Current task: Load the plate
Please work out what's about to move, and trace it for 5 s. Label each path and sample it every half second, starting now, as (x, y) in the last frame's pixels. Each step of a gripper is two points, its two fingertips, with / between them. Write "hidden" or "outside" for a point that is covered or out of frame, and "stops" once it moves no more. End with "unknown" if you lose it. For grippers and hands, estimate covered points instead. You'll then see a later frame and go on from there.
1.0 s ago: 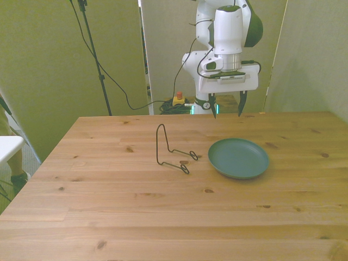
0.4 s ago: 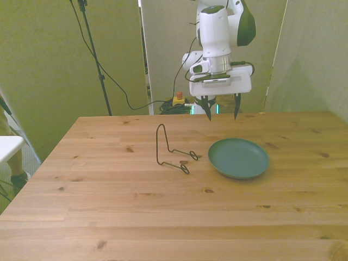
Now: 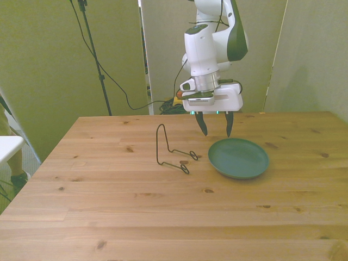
teal round plate: (239, 158) (239, 158) (239, 158) (239, 158) (242, 159) (247, 160) (221, 140) (194, 121) (185, 113) (179, 109) (176, 109)
robot gripper: (206, 136)/(228, 137) (212, 143)/(234, 144) (211, 146)/(233, 148) (212, 149)/(232, 152) (215, 150)/(227, 153) (220, 152)/(222, 153) (197, 128)/(199, 130) (173, 104)/(175, 107) (166, 93)/(168, 95) (164, 86)/(166, 89) (164, 83)/(166, 85)

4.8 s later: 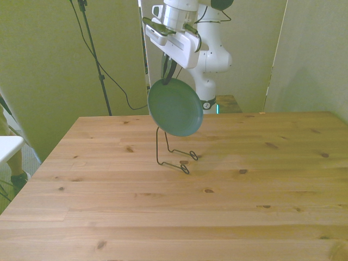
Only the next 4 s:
teal round plate: (176, 107) (178, 111) (176, 114) (175, 125) (177, 130) (178, 135) (176, 132) (172, 129) (168, 126)
robot gripper: (163, 83)/(164, 85) (167, 82)/(168, 84) (170, 84)/(171, 86) (170, 94)/(171, 96) (173, 100)/(175, 101) (175, 104)/(177, 106) (172, 101)/(174, 103) (167, 98)/(169, 100) (164, 95)/(165, 97)

